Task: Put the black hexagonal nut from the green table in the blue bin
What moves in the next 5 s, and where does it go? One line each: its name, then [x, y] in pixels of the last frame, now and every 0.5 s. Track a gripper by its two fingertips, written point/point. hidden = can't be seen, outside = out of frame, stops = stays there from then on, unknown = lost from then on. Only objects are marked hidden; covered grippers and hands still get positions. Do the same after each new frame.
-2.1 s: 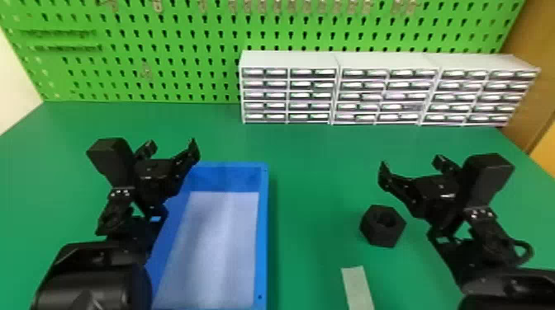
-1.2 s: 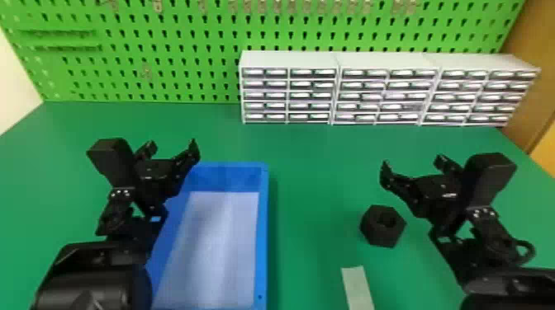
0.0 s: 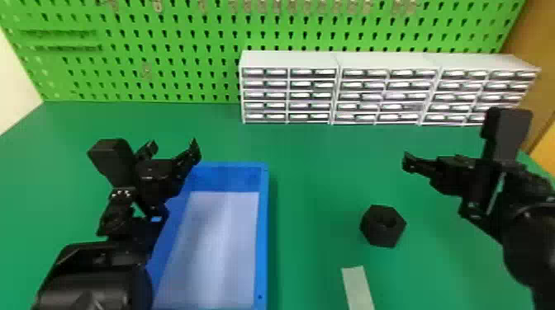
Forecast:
robot's right gripper: [406, 156]/[452, 158] [412, 165]/[457, 171] [408, 184]/[451, 192] [404, 188]/[445, 198] [395, 200]/[435, 209] [383, 204]/[421, 212] [380, 213]/[419, 220] [382, 223]/[420, 232] [384, 228]/[409, 234] [387, 231]/[398, 234] [383, 227]/[393, 230]

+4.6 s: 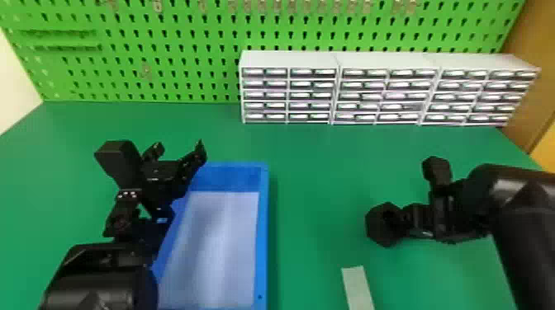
black hexagonal nut: [386, 224] [380, 214] [375, 204] [369, 174] [359, 154] [342, 147] [312, 145] [278, 150] [249, 163] [229, 180] [219, 189]
robot's right gripper: [387, 231]/[398, 234] [382, 226]/[392, 228] [373, 208]/[383, 210] [366, 174]/[375, 175] [356, 150]/[366, 151] [340, 144]/[350, 144] [309, 141]/[318, 140] [273, 144]/[282, 142] [243, 161]/[253, 159] [223, 178]/[233, 175] [213, 191]/[222, 187]

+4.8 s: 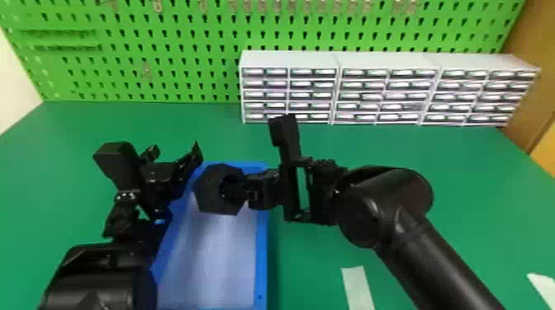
black hexagonal nut: [220, 189] [216, 189] [212, 189] stops
robot's right gripper: [216, 187]/[225, 183] [208, 197]/[220, 192] [209, 199]/[236, 188] [227, 177]/[253, 169] [271, 149]/[297, 144] [322, 131]/[349, 130] [369, 124]/[399, 123] [401, 119]/[438, 116] [406, 140]/[444, 136] [405, 155]/[443, 152] [403, 155]/[442, 151]

